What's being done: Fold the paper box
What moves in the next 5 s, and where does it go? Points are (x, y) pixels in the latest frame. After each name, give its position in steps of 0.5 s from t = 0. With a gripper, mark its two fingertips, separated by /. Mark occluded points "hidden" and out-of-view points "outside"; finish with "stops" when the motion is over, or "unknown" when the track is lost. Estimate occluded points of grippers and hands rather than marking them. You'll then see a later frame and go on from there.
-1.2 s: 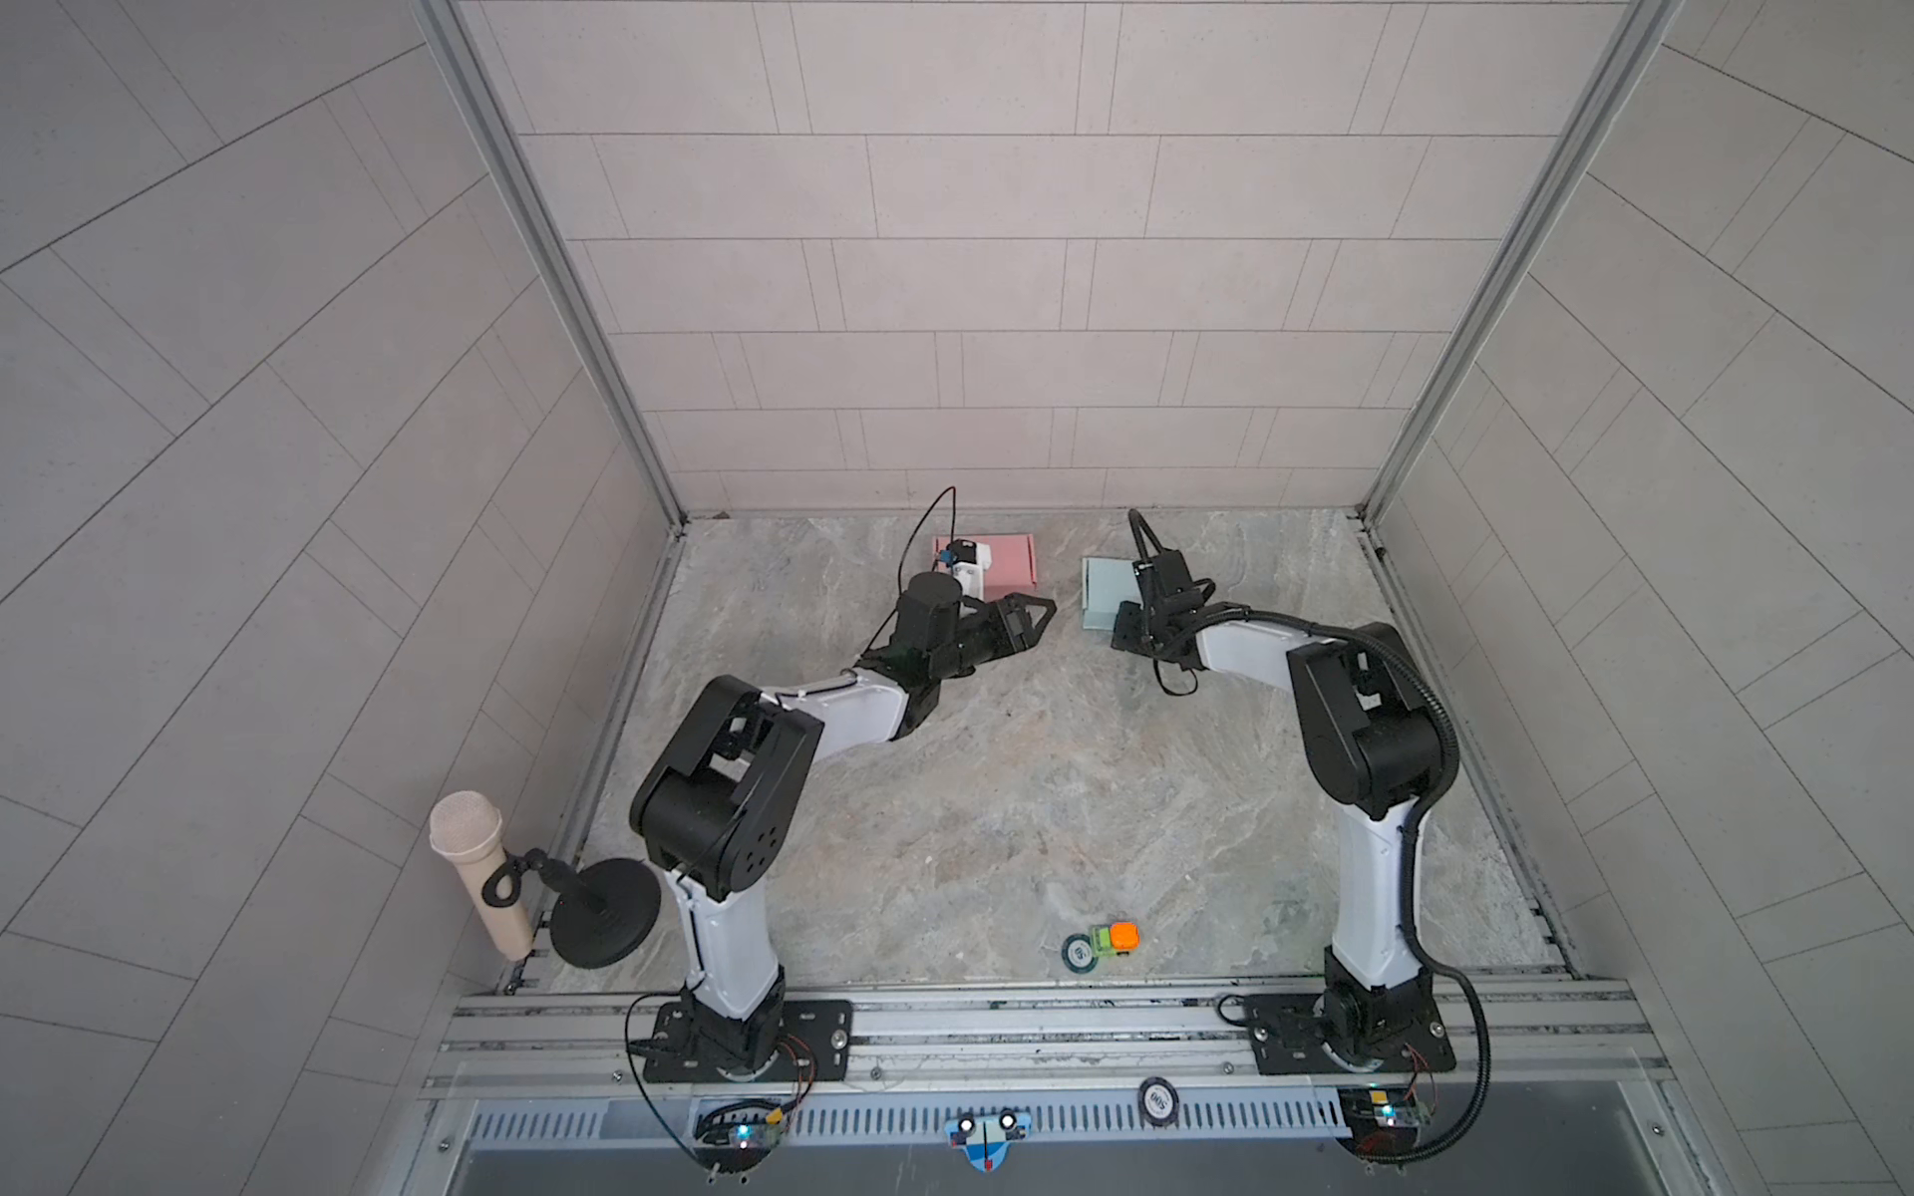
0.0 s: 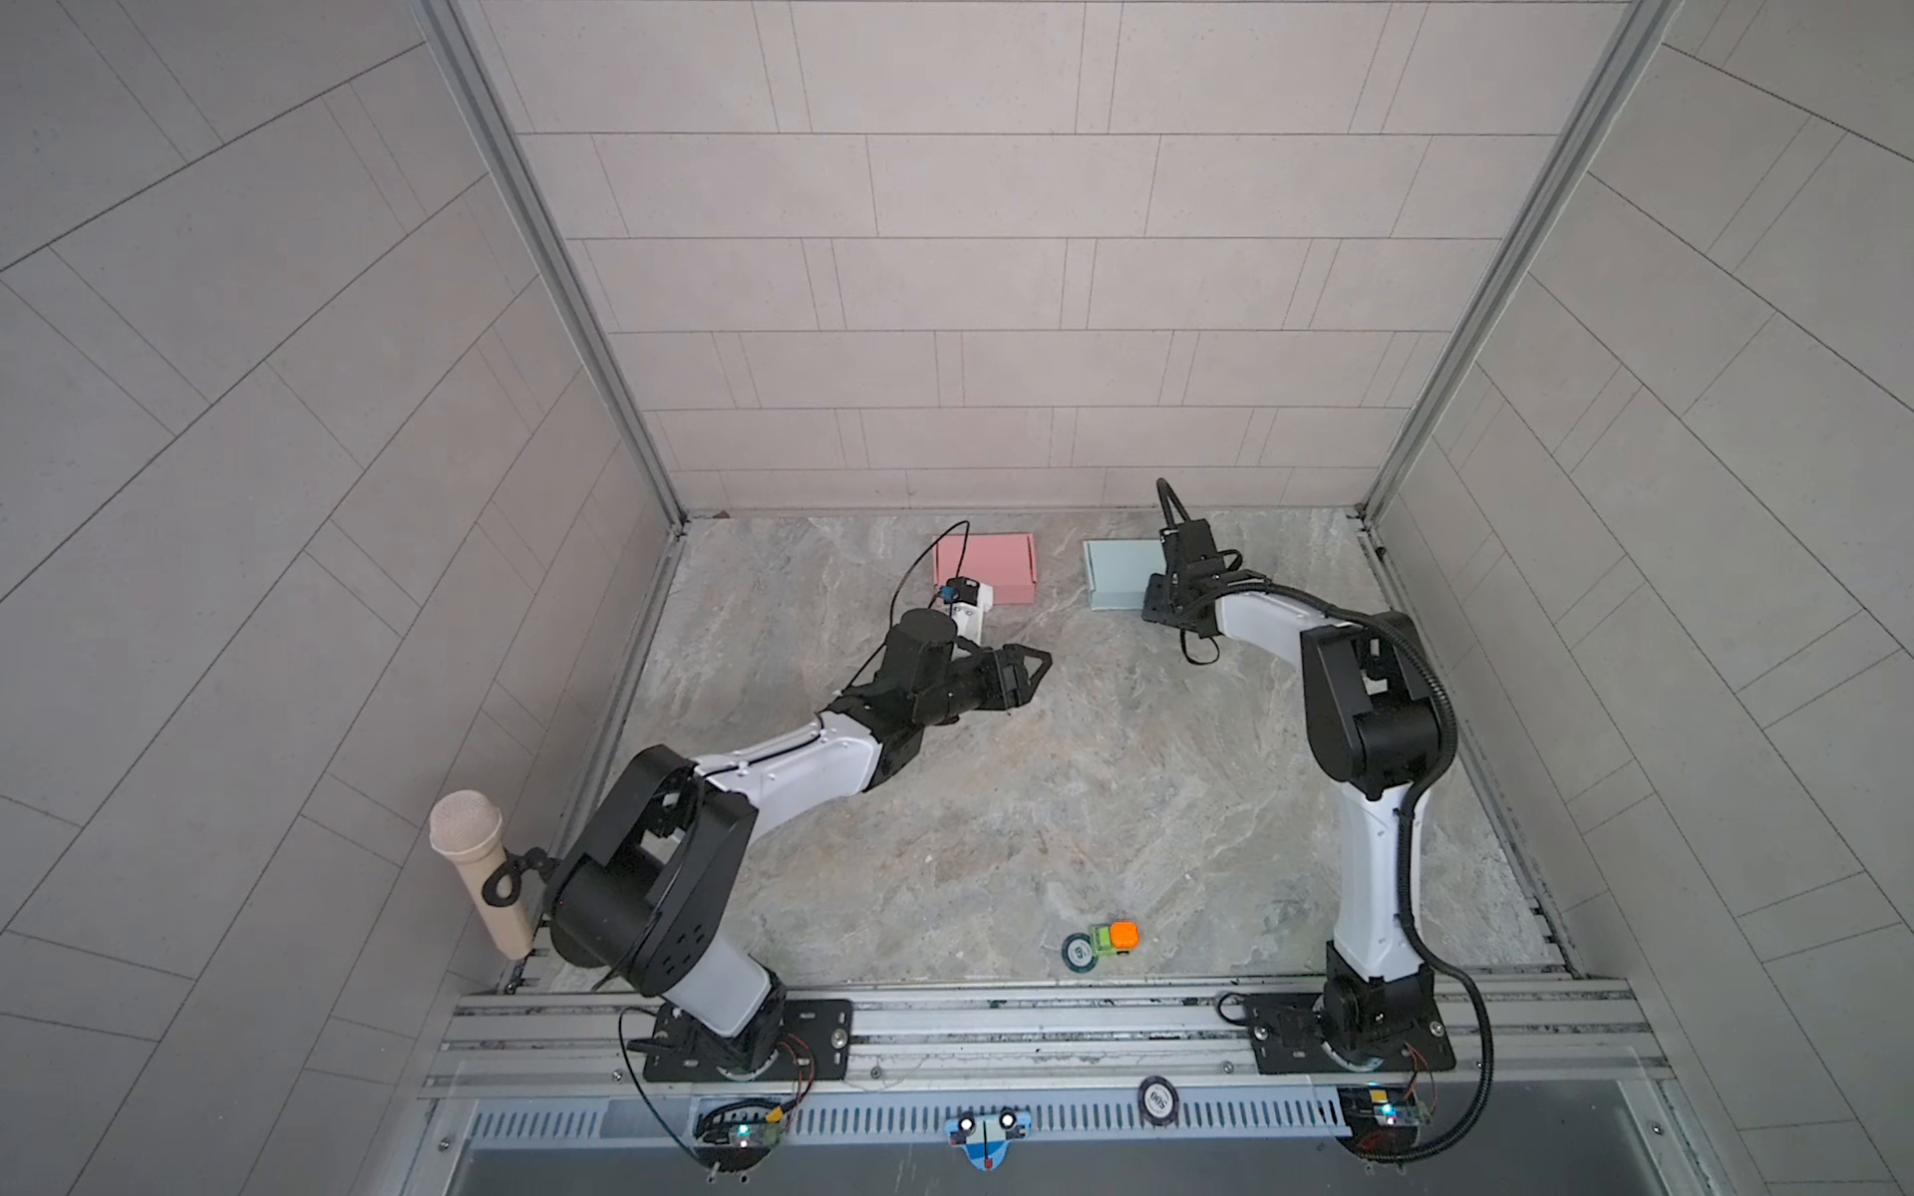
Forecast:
left gripper: (1038, 649)/(1053, 658) (997, 661)/(1024, 670) (819, 681)/(904, 680) (744, 713)/(840, 702) (722, 727)/(816, 711) (715, 728)/(805, 710) (709, 729)/(795, 708) (713, 704)/(799, 683) (721, 679)/(802, 658) (724, 670)/(808, 649) (736, 667)/(817, 652)
right gripper: (1148, 592)/(1163, 583) (1149, 614)/(1171, 600) (1172, 621)/(1232, 594) (1218, 646)/(1297, 628) (1252, 669)/(1337, 665) (1274, 688)/(1363, 697) (1296, 705)/(1388, 727) (1296, 689)/(1385, 715) (1295, 676)/(1379, 703) (1286, 667)/(1370, 691) (1256, 670)/(1340, 682)

